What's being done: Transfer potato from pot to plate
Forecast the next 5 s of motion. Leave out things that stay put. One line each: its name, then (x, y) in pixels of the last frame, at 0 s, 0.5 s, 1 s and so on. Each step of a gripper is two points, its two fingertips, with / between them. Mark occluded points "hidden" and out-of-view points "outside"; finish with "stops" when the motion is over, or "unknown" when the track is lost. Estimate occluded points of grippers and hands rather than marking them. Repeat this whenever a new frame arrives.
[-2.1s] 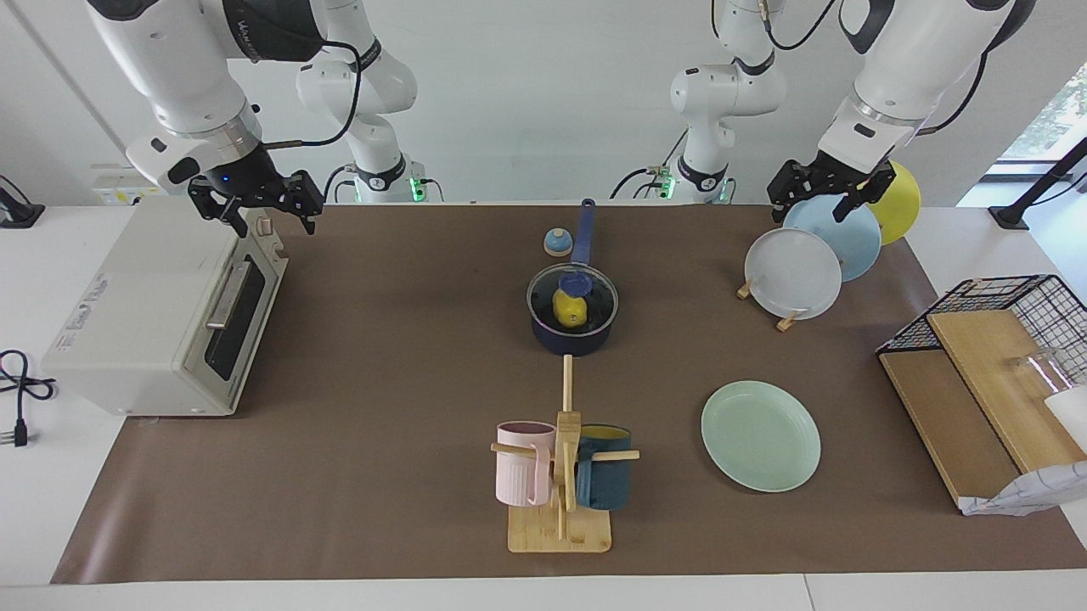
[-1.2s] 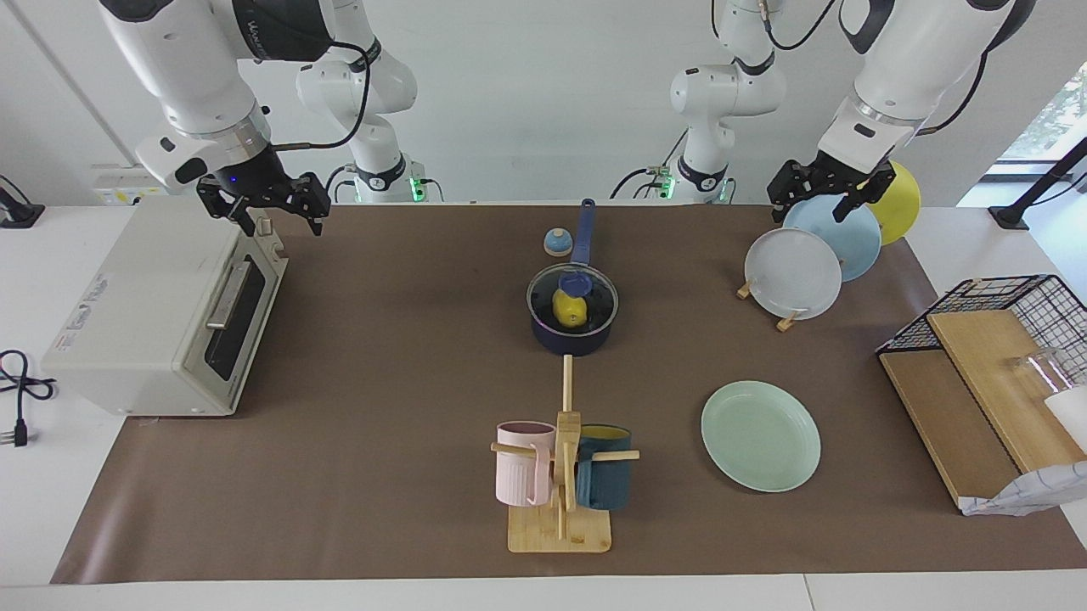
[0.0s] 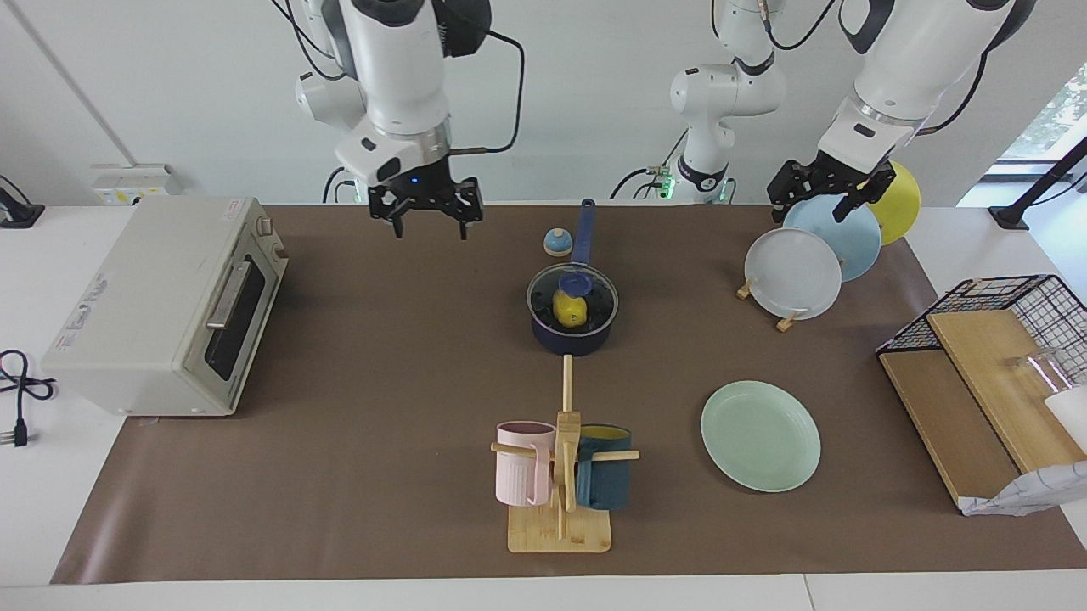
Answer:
glass lid with blue knob: (572, 297) (572, 297) (572, 297) (572, 297) (572, 297) (572, 297) (517, 316) (441, 337) (358, 357) stops
robot's left gripper: (780, 219)/(837, 217) (780, 219)/(837, 217) (780, 219)/(837, 217) (780, 219)/(837, 217) (780, 219)/(837, 217) (780, 219)/(837, 217) (780, 219)/(837, 217) (777, 220)/(834, 217) (732, 221)/(788, 216) (627, 246)/(677, 238) (572, 292)/(615, 282)
robot's right gripper: (398, 234)/(458, 235) (529, 248)/(583, 251) (556, 273)/(604, 275) (552, 283)/(598, 283) (550, 286)/(595, 286) (556, 288)/(588, 288) (533, 288)/(568, 287) (421, 326)/(459, 323) (325, 349)/(362, 344) (335, 349)/(369, 344) (336, 348)/(371, 343)

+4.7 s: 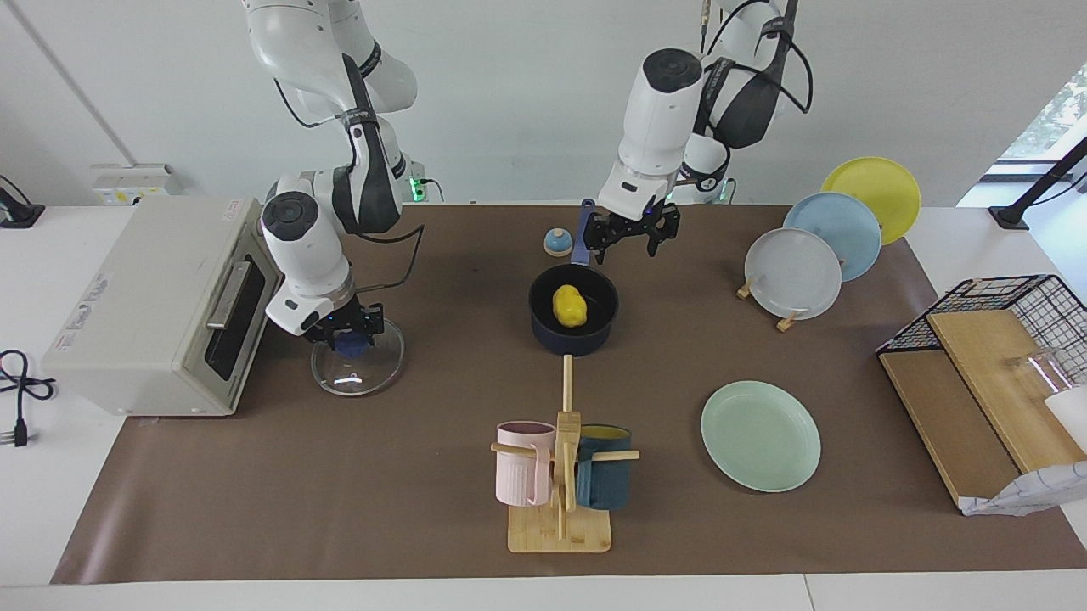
yellow potato: (569, 305) (569, 305) (569, 306) (571, 308) (571, 309) (571, 309) (581, 302) (632, 300) (747, 382) (774, 433) (765, 436)
robot's left gripper: (604, 260)/(652, 252) (567, 300)/(610, 289) (555, 304)/(596, 292) (552, 311)/(592, 298) (547, 311)/(586, 298) (554, 311)/(579, 302) (559, 306)/(586, 297) (645, 297)/(677, 288) (755, 374)/(788, 369) (755, 431)/(788, 428) (748, 429)/(782, 427)
robot's right gripper: (337, 347)/(370, 343) (332, 348)/(372, 342) (315, 338)/(367, 332) (273, 276)/(334, 271) (259, 248)/(320, 244) (251, 230)/(314, 226) (246, 215)/(308, 213) (235, 214)/(298, 214) stops

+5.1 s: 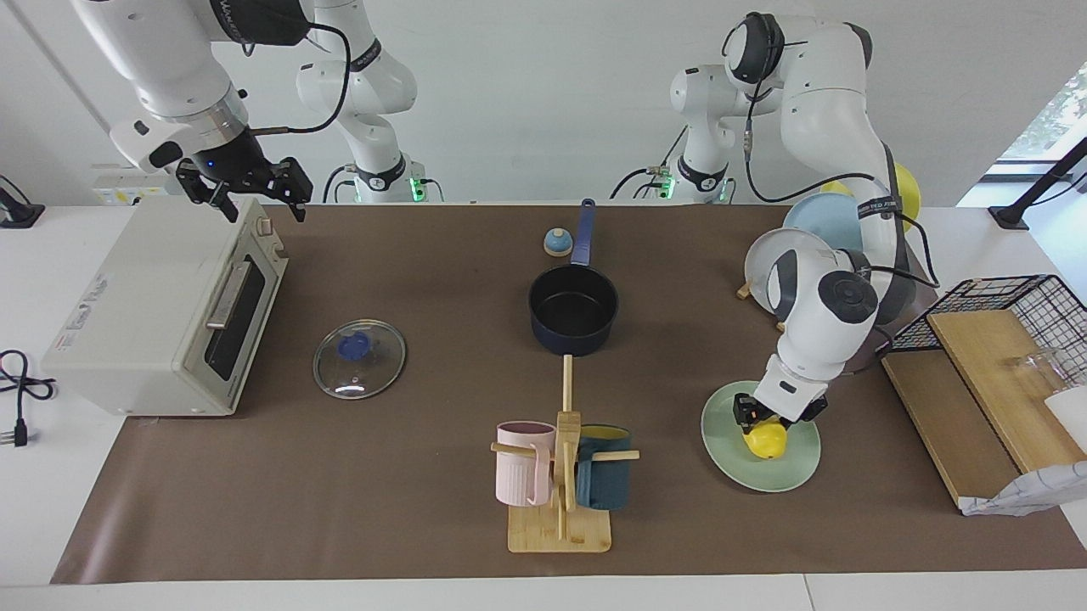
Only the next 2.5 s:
robot's left gripper: (747, 429)/(784, 426) (760, 410)/(811, 405) (815, 291)/(872, 281) (805, 233)/(862, 224) stops

